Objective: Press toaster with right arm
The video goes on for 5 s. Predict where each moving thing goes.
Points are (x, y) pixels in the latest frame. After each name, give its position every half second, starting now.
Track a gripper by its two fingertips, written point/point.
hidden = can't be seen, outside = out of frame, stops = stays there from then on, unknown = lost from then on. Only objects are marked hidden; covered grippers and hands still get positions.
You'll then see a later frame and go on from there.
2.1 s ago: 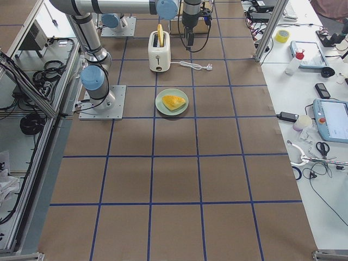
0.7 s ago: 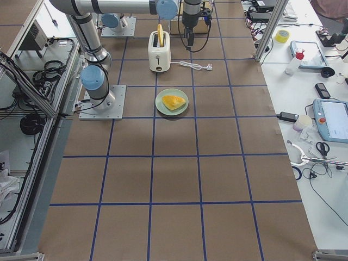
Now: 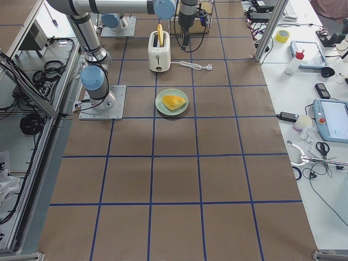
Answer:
black gripper: (185, 47)/(185, 46) (176, 50)/(176, 49) (169, 52)/(168, 51) (165, 52)/(164, 52) (161, 53)/(160, 52) (159, 54)/(158, 54) (158, 58)/(157, 57) (158, 60)/(157, 59) stops

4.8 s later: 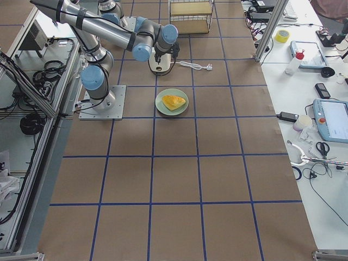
black gripper: (158, 62)/(157, 61) (159, 63)/(157, 63) (159, 65)/(158, 64) (159, 66)/(158, 66) (159, 68)/(158, 68) (160, 69)/(159, 69) (165, 65)/(164, 64) (170, 53)/(169, 52) (176, 51)/(175, 50) (182, 50)/(181, 49) (187, 50)/(187, 49)

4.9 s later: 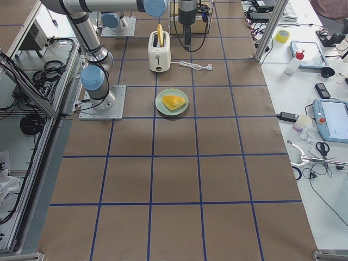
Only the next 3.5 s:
black gripper: (187, 50)/(187, 49) (189, 47)/(189, 45) (191, 43)/(191, 42) (192, 44)/(192, 43) (192, 47)/(192, 46) stops

